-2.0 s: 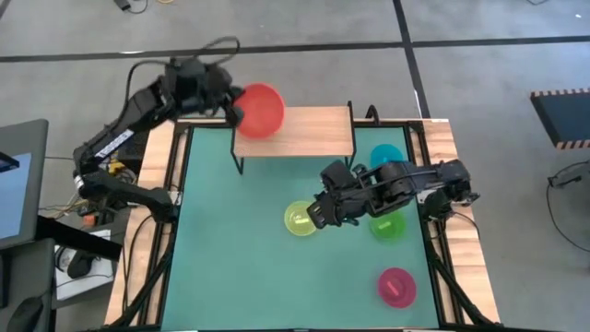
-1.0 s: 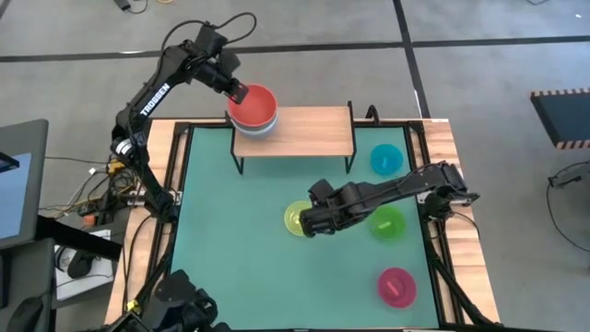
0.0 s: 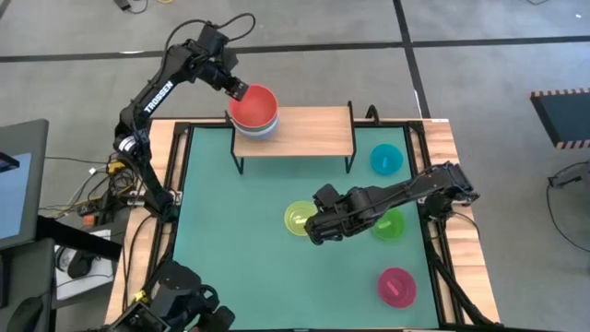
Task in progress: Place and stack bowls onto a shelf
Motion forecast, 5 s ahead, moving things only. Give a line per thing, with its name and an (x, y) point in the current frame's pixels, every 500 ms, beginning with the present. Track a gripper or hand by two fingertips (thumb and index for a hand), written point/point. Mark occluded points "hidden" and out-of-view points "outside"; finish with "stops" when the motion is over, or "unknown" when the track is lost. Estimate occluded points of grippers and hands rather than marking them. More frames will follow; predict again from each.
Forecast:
yellow translucent bowl: (301, 219) (301, 219) (301, 219) (301, 219) (301, 219) (301, 219) (301, 219) (303, 209) (306, 184) (310, 159) (312, 143)
robot's left gripper: (232, 84)/(239, 89) (228, 73)/(234, 78) (238, 73)/(243, 77) (242, 93)/(244, 95) (243, 83)/(245, 86) (255, 130)/(256, 134) (249, 183)/(250, 186) (253, 191)/(255, 196) (268, 198)/(271, 205) (268, 199)/(272, 205) (267, 189)/(271, 194)
robot's right gripper: (321, 215)/(331, 208) (320, 212)/(330, 206) (322, 209)/(332, 203) (322, 209)/(332, 202) (324, 214)/(333, 207) (327, 229)/(336, 223) (314, 214)/(323, 211) (314, 213)/(320, 211) (312, 217)/(315, 215) (313, 191)/(314, 191) (325, 127)/(326, 127)

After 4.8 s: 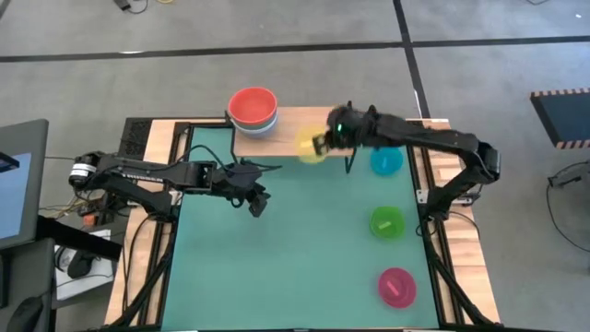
blue translucent bowl: (386, 160) (386, 160) (386, 160) (386, 160) (386, 159) (384, 153) (376, 129) (350, 103) (317, 124) (315, 129) (314, 134)
robot's left gripper: (267, 189)/(271, 195) (266, 187)/(271, 193) (266, 182)/(271, 188) (278, 173)/(282, 180) (277, 177)/(281, 184) (274, 178)/(278, 184) (274, 177)/(278, 184) (273, 176)/(278, 183) (274, 183)/(278, 190) stops
robot's right gripper: (322, 138)/(323, 138) (325, 127)/(327, 127) (331, 121)/(341, 118) (390, 152)/(400, 151) (399, 165)/(406, 167) (393, 162)/(395, 162) (395, 127)/(395, 127) (360, 102)/(360, 102) (329, 122)/(331, 122) (324, 125)/(327, 125) (319, 126)/(330, 124)

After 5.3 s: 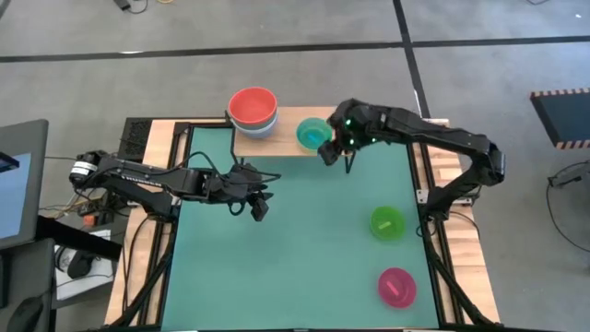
green translucent bowl: (387, 223) (387, 223) (387, 223) (387, 223) (388, 222) (391, 218) (386, 214) (373, 209) (345, 158) (321, 123) (314, 124)
robot's left gripper: (269, 187)/(273, 194) (269, 185)/(274, 192) (270, 187)/(274, 194) (270, 188)/(274, 196) (270, 191)/(273, 199) (270, 191)/(273, 198) (278, 181)/(281, 189) (283, 182)/(285, 189) (279, 180)/(282, 187) (279, 178)/(283, 185) (272, 183)/(275, 189)
robot's right gripper: (317, 150)/(325, 145) (314, 156)/(321, 152) (337, 162)/(344, 157) (371, 210)/(377, 203) (394, 212)/(402, 206) (393, 211)/(398, 208) (396, 206)/(404, 201) (394, 205)/(394, 205) (360, 145)/(360, 145) (333, 114)/(334, 114) (329, 117)/(337, 115)

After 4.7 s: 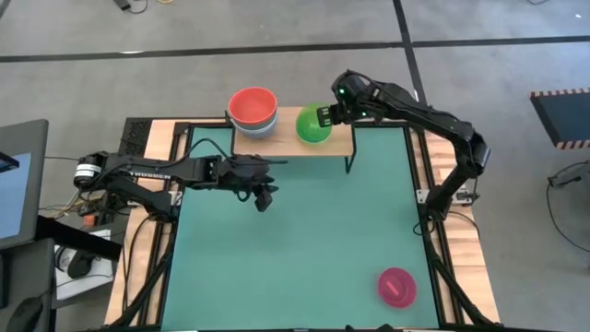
robot's left gripper: (276, 181)/(279, 187) (272, 182)/(275, 189) (288, 185)/(289, 194) (299, 203)/(299, 212) (320, 202)/(322, 210) (320, 194)/(323, 202) (319, 191)/(322, 199) (317, 198)/(320, 206) (318, 199)/(320, 207) (321, 198)/(323, 207) (317, 213)/(317, 221)
robot's right gripper: (328, 117)/(331, 116) (339, 131)/(350, 127) (350, 196)/(359, 191) (365, 262)/(371, 255) (375, 249)/(380, 241) (373, 218)/(377, 209) (379, 226)/(382, 218) (373, 218)/(379, 208) (378, 218)/(384, 209) (379, 222)/(385, 213) (393, 248)/(398, 238)

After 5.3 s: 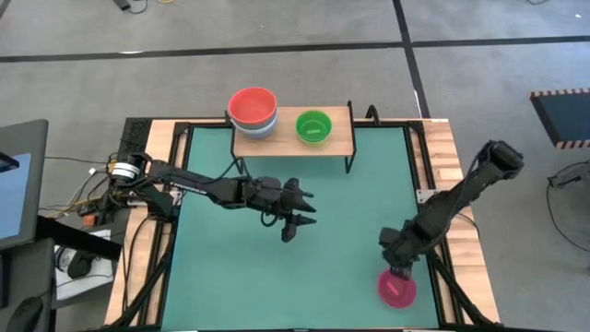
pink translucent bowl: (396, 288) (404, 298) (404, 306) (399, 309) (377, 291) (349, 257) (330, 213) (323, 172) (317, 133) (317, 122) (314, 128)
robot's left gripper: (317, 213)/(317, 222) (320, 207)/(321, 216) (321, 208)/(321, 217) (321, 206)/(321, 215) (319, 201)/(318, 210) (317, 206)/(317, 215) (318, 205)/(317, 214) (305, 170)/(307, 180) (275, 147)/(278, 157) (272, 165)/(274, 174) (272, 166)/(274, 175)
robot's right gripper: (398, 266)/(401, 255) (393, 281)/(395, 273) (402, 291)/(404, 283) (403, 299)/(405, 290) (393, 291)/(393, 290) (358, 251)/(358, 250) (340, 203)/(340, 202) (337, 165)/(337, 164) (332, 123)/(333, 122) (328, 122)/(329, 121) (330, 115)/(337, 115)

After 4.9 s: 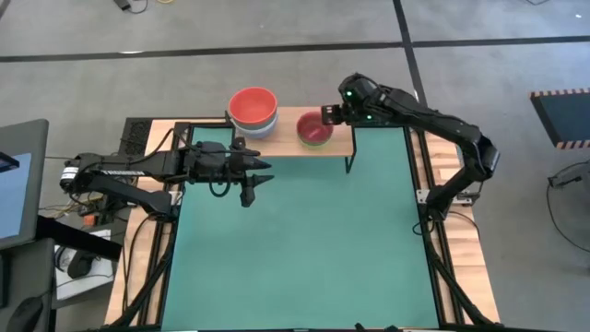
human hand: outside outside outside outside (532, 144)/(525, 142) (507, 112)/(498, 113) (489, 88)/(478, 91) outside outside outside outside
robot's left gripper: (272, 166)/(274, 175) (267, 159)/(270, 167) (272, 158)/(272, 159) (256, 180)/(256, 180) (251, 194)/(251, 194) (248, 194)/(248, 194) (237, 194)/(237, 194) (228, 199)/(228, 199) (229, 207)/(229, 207) stops
robot's right gripper: (327, 116)/(333, 116) (319, 136)/(324, 132) (315, 188)/(315, 188) (338, 198)/(337, 198) (355, 208)/(355, 208) (373, 202)/(373, 202) (383, 202)/(383, 201) (382, 205)/(382, 204) (381, 205)/(381, 205) (375, 210)/(375, 209) (374, 212)/(374, 212)

